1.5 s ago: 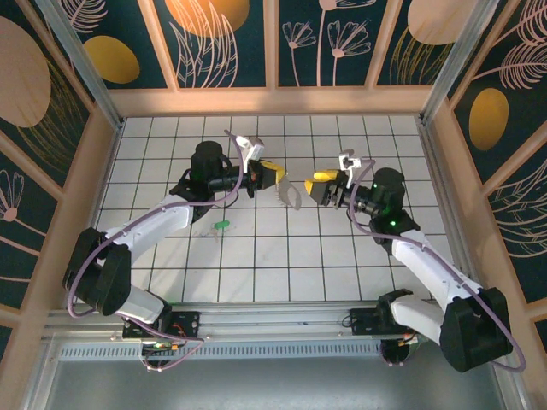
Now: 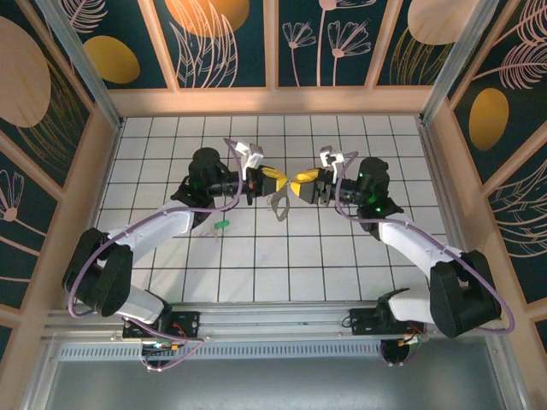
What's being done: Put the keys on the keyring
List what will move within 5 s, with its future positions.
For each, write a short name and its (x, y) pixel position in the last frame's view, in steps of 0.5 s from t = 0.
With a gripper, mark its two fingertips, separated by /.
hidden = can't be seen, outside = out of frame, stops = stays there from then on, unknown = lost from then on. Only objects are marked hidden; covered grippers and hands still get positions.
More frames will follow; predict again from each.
metal key holder with rings: (279, 202) (280, 202) (282, 198) (287, 192) (289, 187) (281, 183) (274, 184) stops
robot's left gripper: (286, 179)/(286, 179) (287, 181)/(287, 181) (286, 178)/(287, 180) (269, 156)/(275, 161) (264, 160)/(271, 165) (257, 154)/(263, 158) (262, 157)/(265, 163) (266, 162)/(268, 167) stops
robot's right gripper: (292, 185)/(296, 178) (289, 182)/(291, 178) (289, 181)/(289, 181) (299, 174)/(299, 173) (295, 167)/(295, 167) (286, 165)/(286, 165) (280, 165)/(280, 165) (277, 163)/(277, 163) stops

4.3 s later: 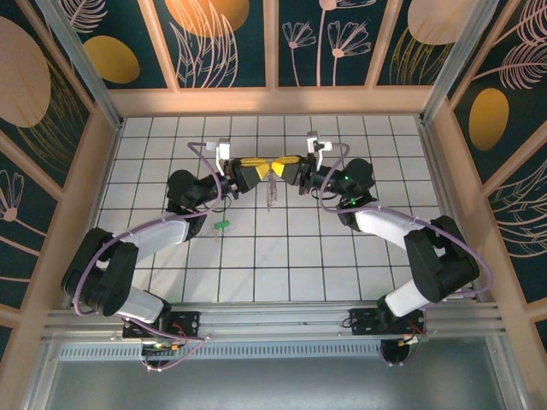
metal key holder with rings: (272, 187) (271, 186) (272, 186) (276, 186) (279, 192) (281, 198) (282, 201) (283, 200) (285, 195) (288, 189) (287, 186)
robot's left gripper: (267, 163)/(268, 166) (268, 164)/(268, 166) (268, 165)/(268, 165) (272, 167)/(272, 167) (278, 171)/(278, 171) (280, 177)/(280, 177) (281, 181)/(281, 181) (283, 181)/(283, 181) (272, 163)/(276, 168) (254, 149)/(264, 156) (238, 142)/(259, 150)
robot's right gripper: (274, 164)/(274, 164) (273, 163)/(273, 163) (273, 164)/(273, 164) (289, 168)/(293, 160) (292, 184)/(298, 175) (290, 191)/(294, 182) (288, 185)/(290, 178) (286, 182)/(286, 182) (294, 178)/(294, 178) (302, 170)/(302, 170) (297, 165)/(297, 165)

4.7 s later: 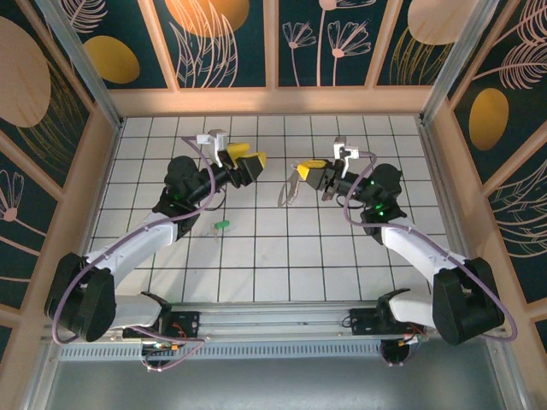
metal key holder with rings: (289, 186) (285, 185) (284, 186) (283, 188) (276, 188) (275, 187) (279, 190) (276, 192) (275, 193) (281, 192) (287, 194)
robot's left gripper: (249, 146)/(264, 154) (228, 137)/(252, 142) (226, 137)/(248, 143) (239, 143)/(254, 150) (264, 160)/(268, 165) (270, 164)/(272, 168) (273, 166)/(274, 170) (276, 169)/(277, 171) (277, 170)/(277, 170) (281, 170)/(281, 170) (286, 177)/(286, 177)
robot's right gripper: (300, 166)/(300, 166) (294, 164)/(294, 164) (288, 164)/(288, 164) (286, 166)/(286, 166) (285, 166)/(285, 166) (283, 168)/(283, 168) (281, 170)/(281, 170) (280, 171)/(280, 171) (280, 171)/(280, 171) (294, 177)/(299, 168) (295, 188)/(300, 180)

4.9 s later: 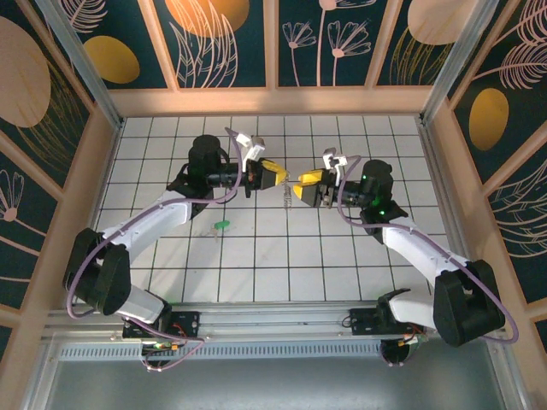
metal key holder with rings: (287, 193) (286, 198) (285, 203) (289, 204) (290, 199) (290, 193) (290, 190) stops
robot's left gripper: (285, 173)/(285, 173) (286, 181)/(286, 181) (287, 183)/(287, 183) (289, 183)/(289, 183) (288, 177)/(289, 180) (273, 158)/(278, 163) (266, 159)/(273, 164) (264, 157)/(270, 161) (263, 154)/(269, 159) (262, 155)/(266, 159) (271, 165)/(274, 170)
robot's right gripper: (295, 187)/(300, 179) (295, 191)/(298, 182) (293, 186)/(296, 179) (291, 184)/(291, 183) (292, 181)/(292, 181) (296, 173)/(296, 173) (297, 167)/(297, 167) (292, 165)/(292, 165) stops

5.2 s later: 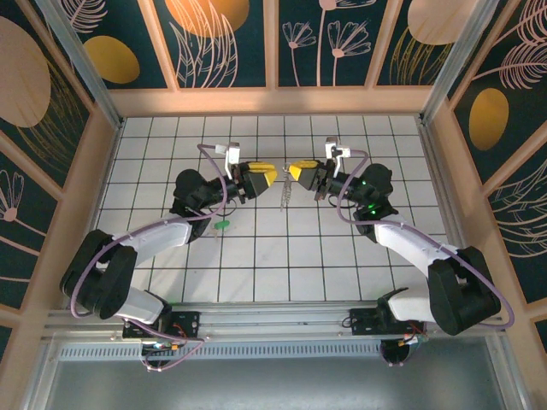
metal key holder with rings: (286, 188) (285, 189) (283, 189) (281, 191) (279, 193) (279, 190) (286, 190) (289, 197) (289, 202) stops
robot's left gripper: (274, 168)/(276, 173) (276, 167)/(277, 172) (274, 165)/(276, 170) (277, 169)/(279, 174) (279, 169)/(280, 174) (279, 171)/(279, 171) (283, 172)/(283, 172) (288, 176)/(288, 176) (289, 182)/(289, 182) (290, 183)/(290, 183) (288, 170)/(290, 177)
robot's right gripper: (292, 167)/(292, 167) (287, 171)/(287, 171) (287, 171)/(287, 171) (286, 171)/(286, 171) (284, 171)/(284, 171) (284, 170)/(284, 170) (305, 168)/(310, 160) (309, 183)/(314, 175) (297, 187)/(299, 180) (294, 184)/(294, 184) (296, 180)/(296, 180)

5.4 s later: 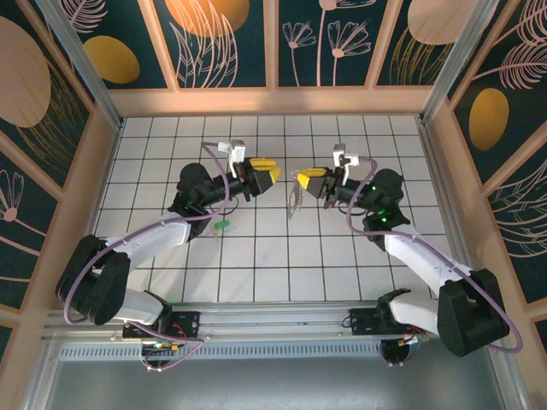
metal key holder with rings: (295, 195) (291, 193) (281, 196) stops
robot's left gripper: (276, 164)/(279, 170) (279, 165)/(280, 172) (279, 167)/(280, 173) (279, 169)/(280, 175) (283, 173)/(283, 179) (282, 171)/(283, 177) (281, 170)/(282, 175) (283, 173)/(283, 174) (284, 174)/(284, 177) (284, 176)/(284, 176) (289, 175)/(289, 175)
robot's right gripper: (300, 175)/(300, 175) (297, 174)/(297, 174) (290, 178)/(290, 178) (289, 178)/(289, 178) (287, 178)/(287, 178) (287, 178)/(287, 178) (287, 177)/(287, 177) (286, 177)/(286, 177) (286, 177)/(286, 177) (288, 177)/(288, 175) (304, 182)/(309, 172)

